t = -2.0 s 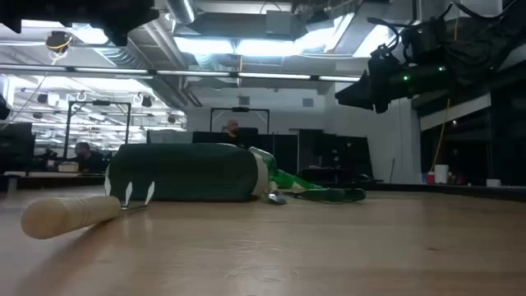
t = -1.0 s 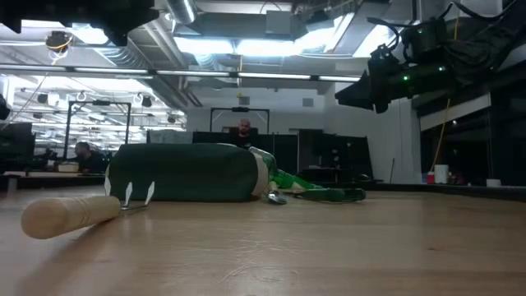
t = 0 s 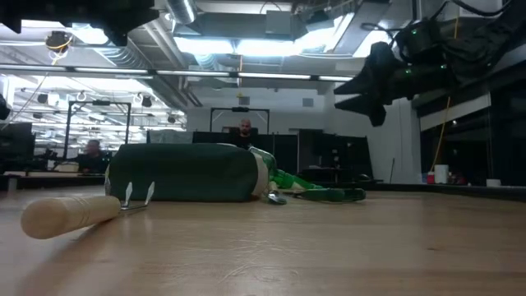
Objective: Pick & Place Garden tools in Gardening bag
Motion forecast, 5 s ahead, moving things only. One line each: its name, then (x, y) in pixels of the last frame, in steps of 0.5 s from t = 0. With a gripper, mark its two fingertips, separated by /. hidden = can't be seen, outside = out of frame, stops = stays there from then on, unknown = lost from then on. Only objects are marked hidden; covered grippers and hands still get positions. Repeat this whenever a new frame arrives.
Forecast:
beige and green gardening bag: (187, 173) (187, 173) (187, 173) (187, 173) (186, 173) (185, 173) (183, 173) (185, 172) (189, 171) (190, 163) (190, 152)
robot's left gripper: (160, 16)/(156, 6) (160, 16)/(156, 6) (160, 16)/(156, 6) (166, 28)/(163, 15) (179, 83)/(181, 71) (193, 137)/(195, 124) (186, 159)/(187, 140) (170, 158)/(170, 143) (173, 156)/(173, 156) (188, 125)/(187, 125) (191, 123)/(191, 123)
robot's right gripper: (333, 94)/(334, 107) (301, 36)/(296, 55) (271, 99)/(268, 110) (261, 134)/(258, 143) (258, 129)/(251, 136) (250, 129)/(244, 131) (250, 130)/(242, 129) (249, 133)/(243, 131) (239, 90)/(231, 100) (215, 94)/(211, 99) (209, 162)/(209, 165)

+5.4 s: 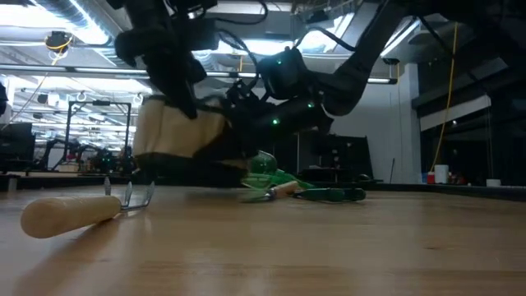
beige and green gardening bag: (190, 142) (166, 143) (159, 142) (165, 141) stops
wooden-handled trowel: (272, 192) (272, 192) (272, 192) (272, 192) (272, 192) (272, 192) (272, 192) (274, 192) (280, 192) (278, 173) (266, 127)
robot's left gripper: (192, 115)/(192, 115) (175, 131)/(174, 131) (182, 124)/(177, 118) (200, 80)/(195, 68) (171, 55)/(170, 45) (154, 79)/(157, 69) stops
robot's right gripper: (197, 157)/(199, 157) (212, 182)/(214, 183) (214, 185)/(216, 186) (235, 161)/(234, 164) (287, 137)/(284, 140) (293, 154)/(286, 153) (275, 157)/(264, 151) (280, 188)/(269, 180) (282, 198)/(279, 195) (292, 172)/(289, 170) (272, 117)/(270, 113)

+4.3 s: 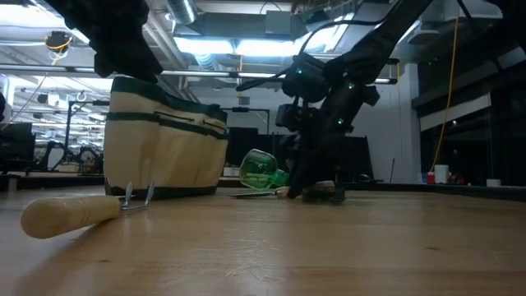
wooden-handled trowel: (283, 192) (271, 145) (259, 99) (249, 60) (251, 48) (249, 48) (243, 42) (241, 39) (239, 36) (238, 36) (235, 41)
robot's left gripper: (156, 82)/(160, 73) (156, 80)/(160, 72) (156, 80)/(159, 71) (176, 54)/(179, 41) (209, 46)/(213, 37) (198, 38)/(203, 28) (196, 44)/(202, 32) (200, 35)/(201, 33) (203, 30)/(205, 22) (202, 33)/(204, 27) (202, 34)/(202, 34)
robot's right gripper: (292, 196)/(289, 195) (284, 138)/(281, 135) (257, 90)/(255, 86) (245, 61)/(244, 54) (244, 51)/(243, 44) (245, 52)/(244, 46) (238, 42)/(238, 36) (236, 38)/(236, 32) (235, 40)/(235, 34) (235, 40)/(234, 34) (233, 40)/(233, 29)

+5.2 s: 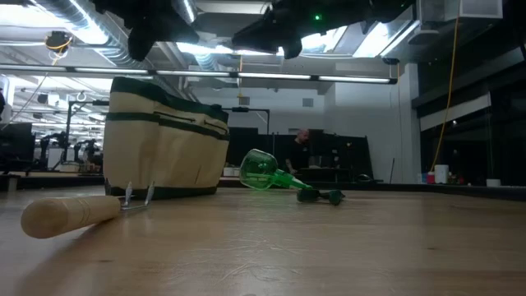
wooden-handled trowel: (233, 44) (201, 61) (166, 67) (150, 87) (151, 95) hidden hidden hidden hidden hidden hidden
robot's left gripper: (197, 41)/(197, 41) (157, 47)/(157, 47) (128, 47)/(128, 47) (121, 67)/(121, 67) (124, 72)/(125, 71) (136, 67)/(140, 57) (131, 64)/(133, 52) (141, 66)/(141, 57) (142, 42)/(141, 35) stops
robot's right gripper: (233, 43)/(235, 39) (235, 50)/(237, 53) (242, 65)/(243, 68) (247, 75)/(248, 78) (249, 78)/(250, 81) (249, 78)/(250, 81) (265, 98)/(263, 100) (311, 142)/(303, 144) (353, 171)/(337, 173) (352, 183)/(330, 176) (338, 203)/(326, 199)

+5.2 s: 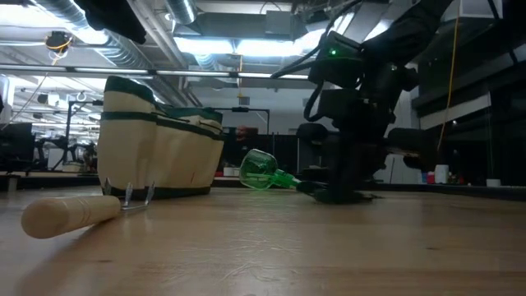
dark green pruning shears: (337, 194) (317, 123) hidden hidden hidden hidden (244, 0) (215, 0) (182, 0) (167, 4) (160, 8)
robot's left gripper: (144, 42)/(144, 36) (142, 42)/(141, 35) (173, 1)/outside outside outside outside outside outside outside outside outside
robot's right gripper: (335, 201)/(332, 200) (307, 98)/(305, 99) outside outside outside outside outside outside outside (274, 2)/(259, 24) (279, 48)/(268, 65)

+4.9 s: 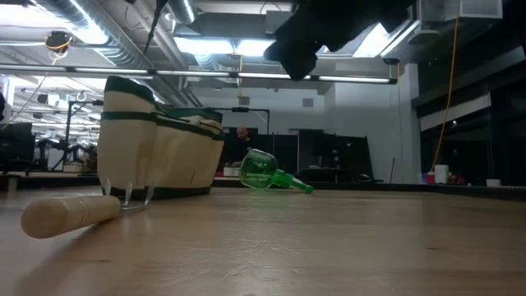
dark green pruning shears: (160, 8) (167, 15) (184, 36) (195, 58) (193, 77) (189, 87) hidden hidden hidden hidden hidden
robot's left gripper: outside outside (206, 38)/(207, 37) (207, 54)/(208, 53) (204, 82)/(206, 81) (192, 92)/(195, 91) (189, 90)/(196, 88) (188, 76)/(194, 71) (182, 52)/(181, 44) (179, 52)/(166, 41) (181, 122)/(164, 116)
robot's right gripper: (278, 40)/(266, 57) (294, 67)/(283, 83) (296, 69)/(284, 85) (290, 67)/(279, 82) (286, 70)/(277, 84) (287, 70)/(277, 84) (286, 70)/(277, 84) (285, 69)/(276, 83) (285, 68)/(276, 83) (284, 67)/(275, 82) (291, 75)/(281, 88)

